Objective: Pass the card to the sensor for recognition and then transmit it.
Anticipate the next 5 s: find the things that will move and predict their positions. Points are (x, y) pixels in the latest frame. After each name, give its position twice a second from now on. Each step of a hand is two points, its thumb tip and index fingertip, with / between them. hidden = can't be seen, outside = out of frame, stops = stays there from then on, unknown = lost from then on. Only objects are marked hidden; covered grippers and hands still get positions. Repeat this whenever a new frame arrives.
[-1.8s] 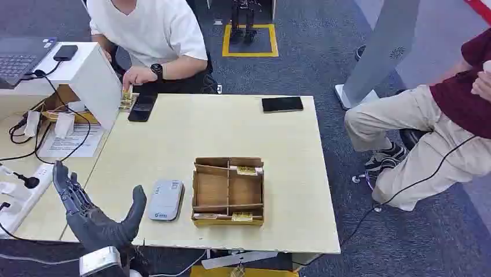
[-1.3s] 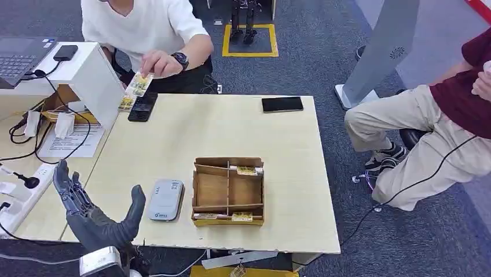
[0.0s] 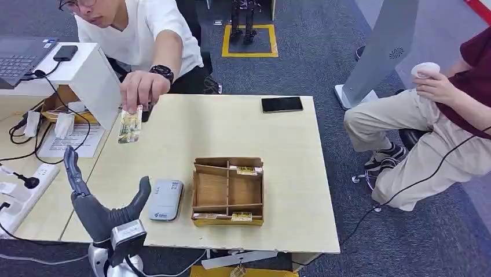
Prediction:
yellow printed card: (130, 125) (130, 147) (104, 136) (99, 133) (92, 142) (89, 142) (80, 152) (89, 175) (107, 199) (116, 208) (121, 210)
white computer mouse: (426, 71) (411, 77) (414, 75) (415, 76) (414, 88) (421, 110) (415, 136) (411, 151) stops
robot hand: (146, 178)/(70, 147) (126, 166)/(81, 127) (104, 153)/(52, 116) (91, 145)/(89, 138) (90, 143)/(87, 138) (91, 144)/(89, 138) (83, 153)/(81, 148) (89, 178)/(85, 172) (103, 201)/(99, 196) (114, 210)/(111, 205) (121, 213)/(118, 207)
human hand on the left: (125, 103)/(132, 112) (124, 122)/(131, 135) (104, 119)/(107, 129) (101, 115)/(102, 126) (176, 135)/(172, 145) (187, 132)/(189, 139) (187, 132)/(189, 139) (187, 132)/(189, 139) (187, 132)/(189, 139) (182, 138)/(185, 147) (167, 158)/(171, 170)
human hand on the right: (421, 72)/(414, 80) (407, 77)/(400, 86) (410, 77)/(402, 84) (411, 77)/(404, 84) (410, 90)/(404, 97) (414, 112)/(410, 119) (409, 139)/(406, 145) (408, 153)/(403, 158) stops

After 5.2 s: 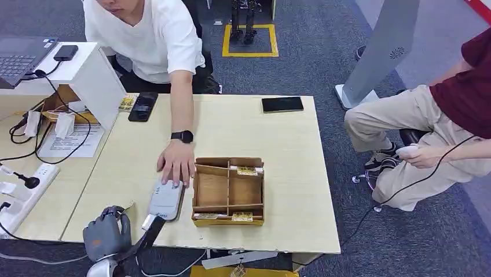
yellow printed card: (123, 210) (125, 211) (133, 209) (141, 207) (147, 205) (152, 203) (153, 202) (162, 180) (156, 171) (143, 144) (127, 132)
gray card reader: (166, 199) (152, 197) (155, 195) (162, 193) (168, 192) (172, 191) (173, 191) (175, 190) (165, 187) (165, 191) (165, 191)
white computer mouse: (409, 152) (408, 153) (403, 143) (397, 130) (396, 126) (397, 126) (417, 96) (417, 85) (400, 80) (391, 86) (388, 90)
robot hand: (124, 213)/(120, 208) (125, 215)/(122, 209) (132, 214)/(129, 209) (140, 213)/(137, 207) (147, 211)/(144, 206) (153, 210)/(150, 205) (154, 210)/(150, 205) (156, 187)/(148, 185) (151, 180)/(143, 177) (139, 153)/(130, 152) (122, 142)/(115, 139)
human hand on the left: (159, 169)/(163, 183) (154, 165)/(153, 178) (154, 164)/(154, 177) (155, 164)/(159, 176) (157, 165)/(163, 176) (161, 168)/(165, 178) (164, 168)/(167, 179) (166, 166)/(171, 178) (167, 163)/(172, 183) (168, 165)/(169, 178) (147, 136)/(143, 142)
human hand on the right: (407, 152)/(400, 157) (406, 154)/(400, 158) (401, 144)/(395, 148) (395, 131)/(389, 136) (393, 127)/(387, 131) (394, 127)/(387, 132) (419, 89)/(406, 99) (420, 79)/(406, 90) (402, 74)/(388, 85) (390, 79)/(380, 92) (388, 83)/(379, 96)

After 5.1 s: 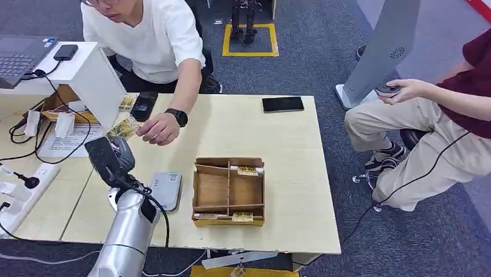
yellow printed card: (124, 129) (114, 138) (136, 123) (166, 106) (160, 103) stops
white computer mouse: (387, 90) (391, 92) (409, 90) (449, 86) (483, 78) hidden hidden hidden (474, 76) (465, 82) (457, 89)
robot hand: (119, 139)/(112, 137) (113, 149)/(102, 145) (127, 150)/(77, 151) (125, 154)/(69, 151) (114, 156)/(44, 145) (136, 175)/(65, 149) (157, 193)/(87, 152) (194, 222)/(144, 165) (217, 237)/(194, 187) (217, 234)/(211, 194) (213, 228)/(220, 191)
human hand on the left: (143, 130)/(138, 135) (125, 129)/(125, 139) (142, 115)/(143, 124) (167, 99)/(167, 107) (161, 104)/(160, 113) (159, 125)/(161, 136) (156, 145)/(161, 160) (158, 152)/(163, 165) (162, 151)/(165, 163) stops
human hand on the right: (387, 83)/(379, 96) (392, 83)/(381, 98) (411, 82)/(397, 95) (454, 80)/(436, 88) (484, 78)/(471, 80) (485, 73)/(475, 76) (487, 67)/(479, 73) (483, 59)/(476, 68) (471, 60)/(464, 67) (459, 69)/(452, 75) (448, 76)/(442, 83)

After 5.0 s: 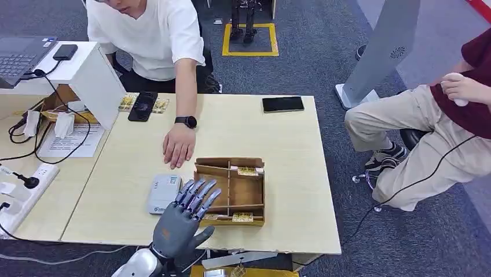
divided cardboard box: (228, 192) (228, 192) (228, 192) (228, 193) (227, 198) (227, 202) stops
glossy picture card: (210, 217) (210, 217) (210, 217) (210, 217) (211, 222) (211, 223) (212, 211) (195, 198) (166, 161) (142, 126) (144, 129)
white computer mouse: (457, 89) (452, 94) (447, 98) (446, 97) (446, 94) (447, 90) (452, 84) (437, 69) (412, 64) (391, 63) (396, 64)
robot hand: (213, 228)/(220, 191) (208, 229)/(222, 192) (204, 230)/(219, 194) (205, 227)/(217, 199) (206, 226)/(215, 210) (206, 223)/(212, 216) (203, 212)/(207, 206) (182, 200)/(185, 193) (157, 164)/(154, 156) (136, 130)/(129, 122) (138, 133)/(130, 123)
human hand on the left: (164, 152)/(166, 163) (164, 152)/(166, 163) (164, 152)/(166, 163) (164, 152)/(166, 163) (164, 152)/(166, 163) (164, 152)/(166, 163) (165, 152)/(166, 163) (164, 149)/(166, 161) (158, 132)/(162, 147) (152, 118)/(156, 133) (157, 125)/(154, 131)
human hand on the right: (448, 76)/(442, 83) (441, 83)/(435, 90) (437, 87)/(430, 94) (437, 87)/(432, 94) (438, 84)/(433, 90) (442, 81)/(435, 87) (461, 78)/(442, 81) (448, 63)/(426, 68) (422, 58)/(401, 65) (401, 57)/(380, 67) (406, 57)/(384, 66)

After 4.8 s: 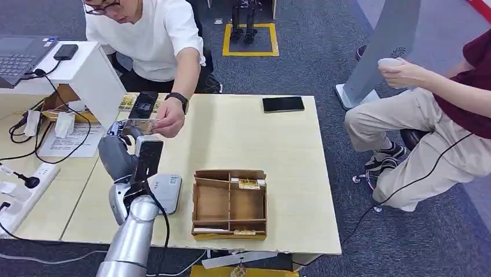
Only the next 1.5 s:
glossy picture card: (142, 126) (147, 133) (157, 115) (163, 105)
white computer mouse: (391, 65) (404, 62) (447, 71) (473, 77)
robot hand: (135, 130)/(128, 122) (143, 138)/(132, 124) (146, 138)/(107, 121) (147, 138)/(91, 119)
human hand on the left: (154, 125)/(153, 131) (161, 125)/(157, 132) (160, 109)/(160, 117) (159, 99)/(161, 107)
human hand on the right: (401, 60)/(380, 69) (414, 54)/(390, 63) (457, 63)/(432, 71) (483, 68)/(457, 76)

